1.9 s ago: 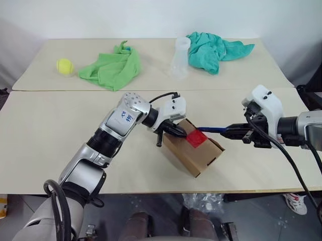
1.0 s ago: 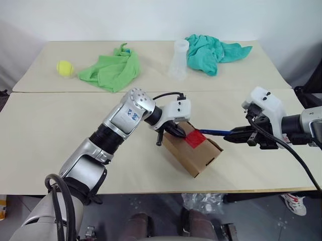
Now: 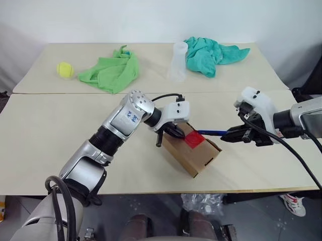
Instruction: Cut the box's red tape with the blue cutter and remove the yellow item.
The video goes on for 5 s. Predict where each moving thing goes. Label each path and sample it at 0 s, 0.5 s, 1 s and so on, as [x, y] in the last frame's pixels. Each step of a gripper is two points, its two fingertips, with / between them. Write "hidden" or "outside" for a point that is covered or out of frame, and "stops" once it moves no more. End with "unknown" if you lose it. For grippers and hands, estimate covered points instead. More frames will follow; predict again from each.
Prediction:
blue cutter: [216, 133] [218, 135] [215, 134] [218, 138] [217, 140] [207, 134] [206, 127] [215, 131] [219, 127] [219, 126] [218, 125]
right gripper: [220, 139]/[224, 133] [222, 141]/[226, 135] [219, 140]/[223, 134] [223, 146]/[227, 139] [223, 150]/[227, 142] [214, 142]/[219, 134] [213, 134]/[218, 126] [221, 138]/[225, 131] [225, 134]/[229, 127] [225, 132]/[229, 126] [223, 132]/[227, 125]

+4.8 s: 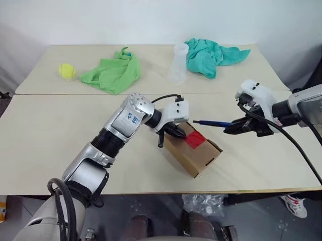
blue cutter: [218, 124] [217, 126] [216, 129] [216, 130] [217, 133] [217, 135] [218, 135] [218, 136] [216, 134] [213, 131] [210, 130]
right gripper: [223, 131]/[228, 124] [222, 134]/[227, 126] [221, 136]/[226, 129] [221, 137]/[226, 130] [222, 141]/[227, 134] [223, 143]/[228, 135] [225, 143]/[229, 136] [226, 144]/[230, 136] [224, 141]/[228, 134] [220, 139]/[224, 131] [215, 137]/[220, 129]

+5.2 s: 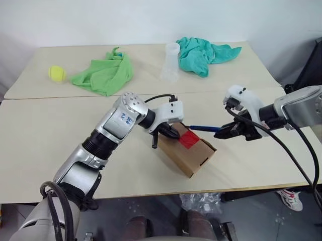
cardboard box with red tape: [186, 149] [186, 149] [186, 149] [186, 150] [190, 150] [195, 149] [195, 148] [195, 144] [194, 141] [195, 140] [198, 141]
blue cutter: [209, 129] [209, 132] [215, 137] [223, 144] [235, 138] [246, 135] [257, 145] [259, 146] [260, 148] stops
left gripper: [180, 138]/[180, 136] [179, 138]/[179, 136] [179, 138]/[179, 136] [179, 139]/[179, 137] [183, 138]/[184, 136] [188, 138]/[189, 136] [189, 136]/[189, 134] [180, 137]/[180, 135] [171, 138]/[172, 136] [167, 147]/[168, 145] [178, 142]/[179, 140]
right gripper: [213, 136]/[218, 129] [214, 139]/[219, 132] [221, 145]/[225, 137] [230, 152]/[234, 143] [246, 147]/[251, 138] [250, 145]/[255, 141] [254, 154]/[260, 151] [240, 143]/[245, 141] [226, 133]/[229, 131] [217, 136]/[218, 134] [218, 145]/[219, 142]

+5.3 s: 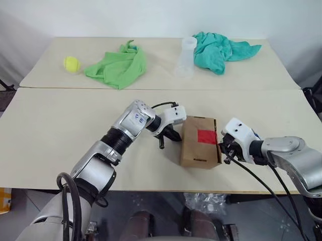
cardboard box with red tape: [200, 142] [199, 142] [199, 142] [201, 142] [203, 143] [202, 144] [199, 144] [196, 144] [200, 143] [210, 138] [219, 131]
blue cutter: [263, 148] [261, 147] [261, 147] [260, 146] [260, 146] [260, 146] [257, 144] [255, 143] [256, 143] [258, 145] [262, 147]
left gripper: [181, 141]/[181, 139] [174, 117]/[174, 116] [194, 131]/[195, 129] [195, 134]/[196, 132] [195, 135]/[196, 133] [194, 136]/[195, 134] [189, 138]/[189, 136] [185, 142]/[186, 140] [187, 142]/[188, 140] [193, 140]/[194, 138] [197, 137]/[198, 135]
right gripper: [218, 146]/[219, 143] [240, 120]/[248, 114] [213, 138]/[232, 127] [220, 155]/[239, 144] [228, 170]/[247, 157] [227, 161]/[243, 153] [214, 153]/[228, 148] [207, 154]/[215, 151] [214, 148]/[217, 146] [226, 138]/[229, 136] [232, 124]/[235, 122]

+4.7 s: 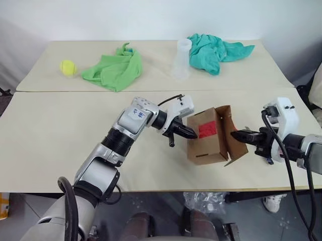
cardboard box with red tape: [215, 136] [219, 129] [217, 130] [217, 130] [214, 128] [210, 129] [205, 130] [205, 130] [210, 128] [215, 126] [213, 128]
yellow plush toy: hidden hidden hidden hidden [203, 126] [196, 124] [189, 122] [187, 121] [189, 121] stops
left gripper: [197, 138]/[197, 136] [197, 131]/[198, 129] [196, 110]/[197, 108] [207, 125]/[207, 123] [206, 133]/[206, 131] [190, 135]/[190, 133] [174, 138]/[174, 136] [169, 134]/[169, 130] [172, 121]/[169, 112] [176, 108]/[170, 95] [187, 140]/[191, 121]
right gripper: [230, 134]/[233, 132] [232, 122]/[235, 120] [231, 123]/[234, 121] [234, 122]/[237, 120] [241, 127]/[244, 125] [239, 138]/[242, 136] [238, 148]/[241, 146] [241, 150]/[247, 145] [250, 147]/[264, 133] [260, 144]/[282, 120] [249, 150]/[276, 127]

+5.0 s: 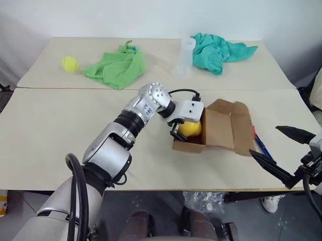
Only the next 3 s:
cardboard box with red tape: [213, 128] [211, 137] [239, 115] [234, 106] [206, 104] [201, 104] [198, 104]
blue cutter: [262, 147] [264, 148] [263, 147] [262, 146] [258, 143] [254, 142] [250, 141]
yellow plush toy: [190, 123] [190, 124] [201, 106] [196, 116] [194, 94] [116, 100] [79, 131]
left gripper: [187, 140]/[191, 121] [193, 126]/[196, 119] [206, 104]/[202, 98] [201, 114]/[199, 109] [199, 89]/[195, 85] [119, 97]/[113, 93] [95, 131]/[78, 118]
right gripper: [249, 150]/[276, 127] [250, 150]/[279, 128] [256, 138]/[282, 111] [259, 133]/[281, 106] [257, 131]/[279, 105] [252, 131]/[267, 107] [236, 123]/[246, 100]

